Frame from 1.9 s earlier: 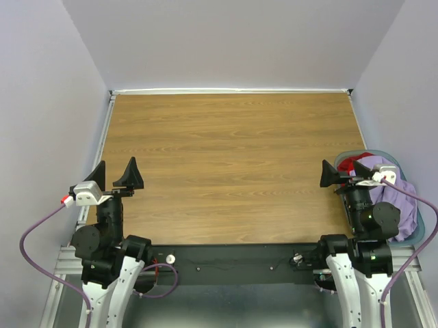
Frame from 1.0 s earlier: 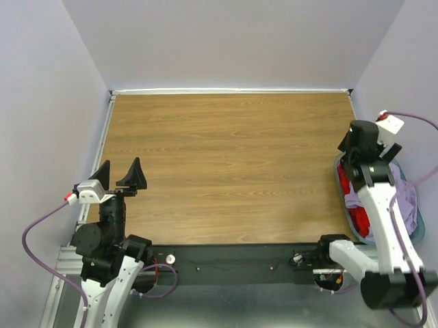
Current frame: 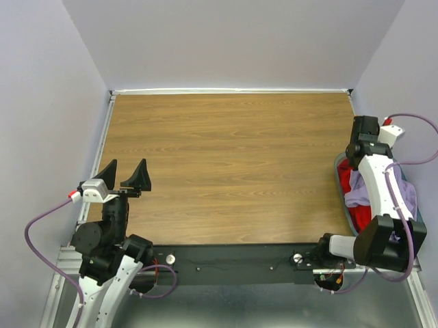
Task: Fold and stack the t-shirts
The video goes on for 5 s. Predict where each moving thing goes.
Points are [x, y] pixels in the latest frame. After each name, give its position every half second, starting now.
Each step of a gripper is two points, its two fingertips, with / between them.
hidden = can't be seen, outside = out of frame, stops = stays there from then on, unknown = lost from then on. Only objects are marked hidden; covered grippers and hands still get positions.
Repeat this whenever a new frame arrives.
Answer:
lavender t-shirt: [386, 195] [368, 161] [309, 156] [279, 153] [248, 150] [234, 149] [234, 149] [233, 149] [229, 150] [220, 160] [221, 160]
robot's left gripper: [116, 159]/[143, 158] [116, 158]/[143, 158] [120, 156]/[147, 156] [132, 153]/[157, 153] [194, 146]/[215, 152] [198, 147]/[219, 151] [153, 152]/[175, 149] [152, 152]/[174, 149] [151, 152]/[174, 150] [148, 152]/[170, 148] [162, 160]/[182, 157]
robot's right gripper: [373, 168]/[373, 168] [367, 94]/[367, 94] [269, 110]/[269, 110] [202, 129]/[216, 127] [278, 147]/[291, 149] [265, 152]/[270, 152] [258, 146]/[265, 146] [257, 147]/[257, 147] [221, 166]/[221, 166] [200, 195]/[205, 191] [263, 158]/[269, 159]

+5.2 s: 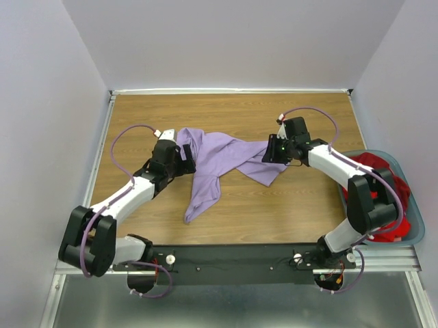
lavender t-shirt: [222, 161] [220, 158] [218, 154] [220, 144] [214, 142] [209, 141] [209, 141] [205, 141] [207, 141] [207, 142] [206, 145]
robot's left gripper: [174, 166]/[193, 163] [168, 160]/[186, 153] [156, 118]/[156, 118] [134, 89]/[150, 86] [143, 103]/[165, 98] [142, 152]/[164, 147] [141, 154]/[163, 148] [142, 154]/[163, 148] [151, 158]/[172, 154] [147, 156]/[168, 151] [148, 159]/[168, 154]
robot's right gripper: [263, 160]/[268, 161] [263, 167]/[269, 167] [276, 168]/[281, 169] [278, 168]/[283, 170] [253, 162]/[258, 161] [206, 168]/[213, 164] [195, 174]/[197, 173] [205, 155]/[205, 155] [235, 161]/[235, 161] [203, 189]/[203, 189] [213, 188]/[213, 188]

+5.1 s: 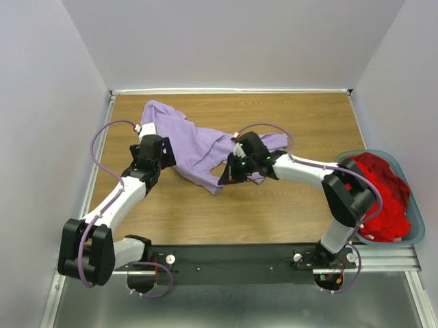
lavender t-shirt: [206, 146] [208, 144] [208, 144] [207, 145] [206, 146] [205, 146] [202, 148] [198, 153] [206, 151] [219, 151] [219, 151]
robot's left gripper: [148, 160]/[168, 155] [160, 164]/[178, 159] [179, 154]/[191, 149] [185, 149]/[185, 149] [167, 159]/[184, 154] [181, 157]/[181, 157] [156, 139]/[161, 139] [153, 147]/[169, 147] [160, 180]/[173, 177] [177, 172]/[185, 170] [189, 179]/[190, 179]
robot's right gripper: [219, 183]/[219, 183] [243, 175]/[243, 175] [242, 175]/[242, 175] [239, 177]/[239, 177] [221, 191]/[221, 191] [221, 193]/[221, 193] [204, 204]/[207, 203] [248, 168]/[250, 168] [273, 152]/[275, 152] [284, 145]/[286, 146] [285, 145]/[286, 145]

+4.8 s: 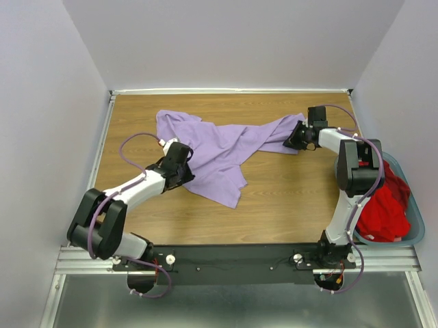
robot's left gripper: [189, 177]/[191, 176] [175, 171]/[175, 171] [151, 151]/[160, 150] [156, 146]/[173, 143] [179, 179]/[196, 178] [186, 178]/[202, 178] [172, 171]/[187, 169] [173, 185]/[188, 183] [173, 184]/[188, 182] [173, 178]/[188, 176] [173, 175]/[188, 175]
robot's right gripper: [284, 145]/[286, 145] [287, 144]/[288, 145] [291, 147]/[292, 148] [299, 144]/[305, 147] [306, 127]/[315, 131] [307, 122]/[315, 127] [300, 122]/[306, 127] [288, 118]/[294, 122] [291, 129]/[296, 133] [296, 130]/[301, 134] [299, 127]/[299, 127]

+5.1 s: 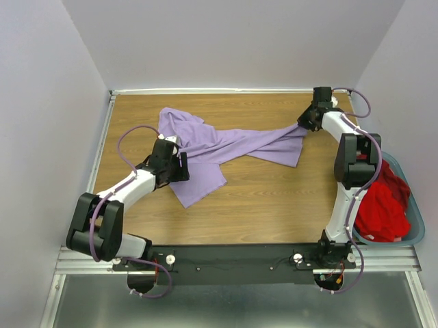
lavender t-shirt: [218, 149] [226, 146] [221, 149] [219, 152] [223, 158] [223, 155] [223, 148] [223, 142] stops
robot's left gripper: [173, 176]/[188, 175] [172, 176]/[187, 175] [172, 177]/[187, 176] [170, 177]/[186, 176] [170, 177]/[185, 176] [161, 173]/[176, 170] [163, 143]/[168, 142] [163, 122]/[170, 121] [154, 142]/[170, 139] [166, 177]/[181, 175] [174, 176]/[178, 176]
robot's right gripper: [299, 125]/[299, 125] [288, 95]/[288, 95] [294, 114]/[294, 114] [288, 187]/[288, 187] [285, 176]/[291, 179] [287, 165]/[291, 168] [289, 139]/[293, 141] [293, 135]/[298, 138] [294, 153]/[305, 159] [290, 163]/[303, 168] [291, 162]/[304, 167]

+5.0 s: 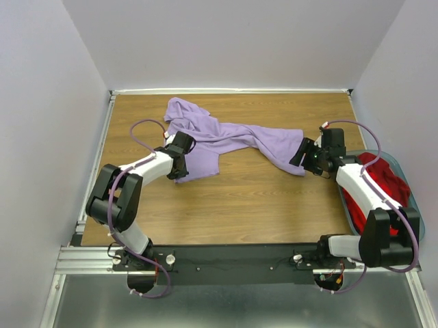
lavender t-shirt: [222, 140] [222, 140] [223, 140] [224, 139] [227, 126] [223, 98] [209, 121] [230, 166] [232, 171] stops
robot's left gripper: [175, 176]/[178, 176] [174, 176]/[174, 176] [172, 174]/[172, 174] [169, 167]/[169, 167] [157, 125]/[157, 125] [110, 48]/[110, 48] [12, 65]/[12, 65] [129, 67]/[129, 67] [162, 115]/[162, 115] [163, 108]/[163, 108] [166, 107]/[166, 107]
robot's right gripper: [291, 162]/[304, 167] [293, 168]/[307, 173] [295, 171]/[307, 175] [299, 171]/[302, 172] [303, 139]/[303, 139] [342, 62]/[342, 62] [391, 76]/[391, 76] [330, 91]/[330, 91] [300, 130]/[300, 130] [300, 117]/[300, 117] [302, 118]/[302, 118]

